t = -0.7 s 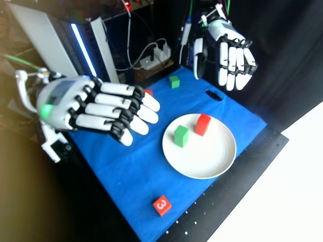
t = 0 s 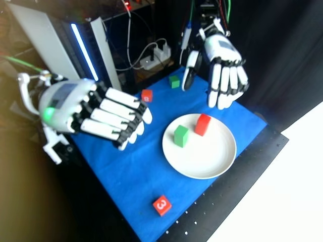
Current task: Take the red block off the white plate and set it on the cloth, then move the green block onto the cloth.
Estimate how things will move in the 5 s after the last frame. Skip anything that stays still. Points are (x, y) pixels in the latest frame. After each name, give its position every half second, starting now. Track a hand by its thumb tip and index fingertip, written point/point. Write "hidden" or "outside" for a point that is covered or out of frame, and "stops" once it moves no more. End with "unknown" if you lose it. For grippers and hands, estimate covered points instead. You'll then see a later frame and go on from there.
red rectangular block: (202, 125) (202, 125) (202, 125) (202, 125) (204, 115) (204, 106) (194, 97) (184, 88) (181, 86) (189, 94) (194, 99)
left robot hand: (124, 105)/(150, 122) (124, 105)/(150, 122) (124, 106)/(150, 123) (124, 106)/(150, 123) (124, 106)/(151, 123) (124, 106)/(151, 124) (124, 107)/(151, 124) (124, 107)/(150, 124) (124, 107)/(150, 125) (124, 108)/(150, 125) (132, 110)/(157, 125)
right robot hand: (184, 90)/(211, 106) (188, 99)/(210, 116) (192, 108)/(209, 125) (195, 117)/(207, 135) (199, 109)/(207, 121) (200, 100)/(204, 107) (190, 90)/(193, 97) (180, 80)/(182, 87) (175, 73)/(180, 82) (176, 70)/(191, 84) (178, 68)/(200, 85)

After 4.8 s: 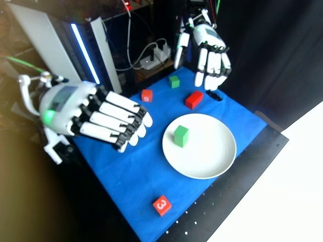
green block: (181, 136) hidden hidden hidden hidden hidden (103, 125) stops
left robot hand: (124, 108)/(150, 126) (143, 112)/(166, 125) (162, 117)/(182, 124) (172, 123)/(190, 128) (178, 129)/(192, 136) (176, 129)/(190, 135) (170, 124)/(187, 129) (159, 103)/(181, 108) (136, 99)/(160, 105) (128, 106)/(148, 111) (127, 108)/(146, 111)
right robot hand: (176, 68)/(197, 86) (181, 68)/(203, 84) (186, 69)/(210, 83) (189, 69)/(213, 82) (190, 69)/(214, 81) (191, 69)/(215, 81) (193, 69)/(216, 81) (192, 68)/(216, 78) (192, 67)/(216, 78) stops

